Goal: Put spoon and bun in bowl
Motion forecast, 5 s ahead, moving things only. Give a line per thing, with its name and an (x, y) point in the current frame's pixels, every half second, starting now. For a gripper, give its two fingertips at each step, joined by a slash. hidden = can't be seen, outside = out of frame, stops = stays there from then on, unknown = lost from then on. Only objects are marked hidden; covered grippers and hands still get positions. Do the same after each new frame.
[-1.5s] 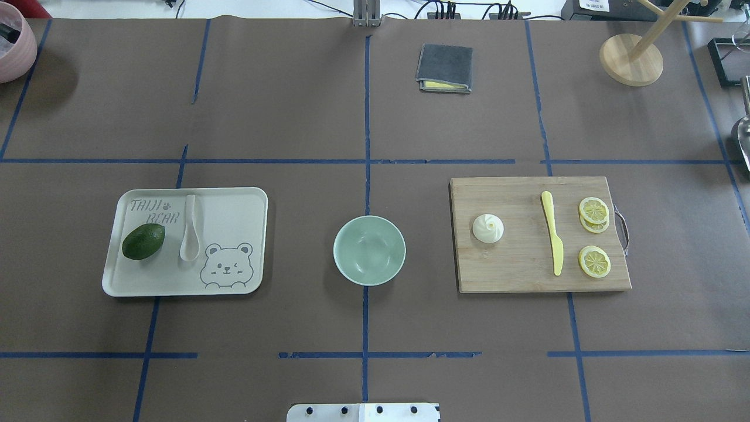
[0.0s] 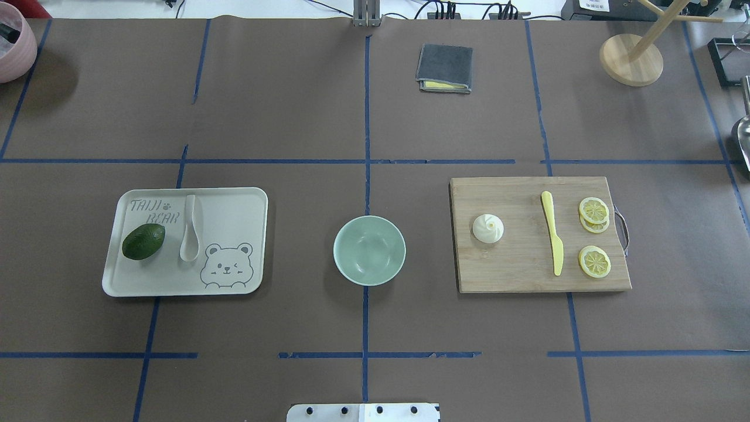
white soup spoon: (190, 230) (190, 230) (190, 230) (190, 230) (190, 230) (190, 230) (190, 230) (190, 230) (194, 228) (208, 222) (221, 216)
robot's left gripper: outside outside outside (75, 126)/(115, 140) (129, 168)/(172, 174) (172, 193)/(200, 192) (182, 205)/(210, 205) (182, 213)/(209, 212) (182, 215)/(208, 215) (192, 215)/(199, 215) (207, 207)/(214, 207)

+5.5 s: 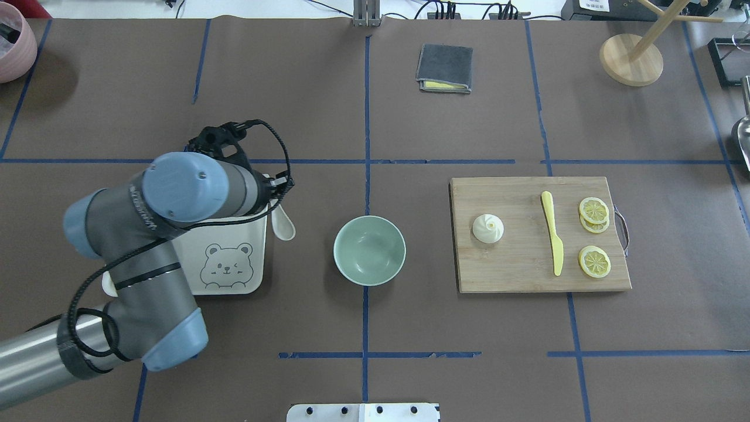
white soup spoon: (277, 210) (334, 231) (349, 239) (352, 238) (355, 237) (360, 241) stops
robot's left gripper: (273, 196)/(279, 193) (329, 222)/(335, 219) (342, 225)/(348, 222) (347, 222)/(354, 218) (348, 223)/(354, 219) (350, 226)/(358, 222) (321, 226)/(365, 213) (231, 159)/(278, 166) (44, 94)/(93, 107) outside outside
robot's right gripper: outside outside outside outside outside outside outside outside (739, 123)/outside (623, 124)/(662, 113) (511, 182)/(554, 171)

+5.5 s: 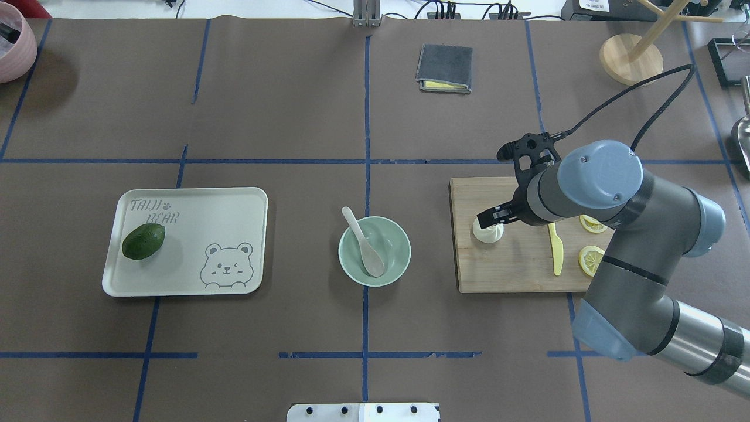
white steamed bun: (487, 227) (487, 227) (485, 227) (484, 227) (449, 221) (407, 227) hidden (386, 257) stops
robot's right gripper: (488, 220)/(530, 208) (478, 235)/(516, 224) (476, 239)/(504, 230) (485, 236)/(491, 234) (446, 225)/(451, 224) (394, 249)/(399, 248) (374, 258)/(402, 252) (399, 207)/(447, 197) (543, 120)/(587, 105) (723, 113)/outside outside

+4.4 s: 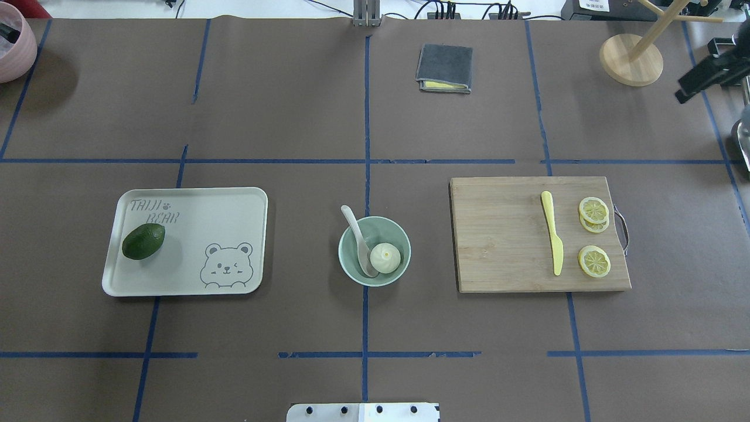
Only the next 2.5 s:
robot's right gripper: (680, 102)/(726, 85) outside outside stops

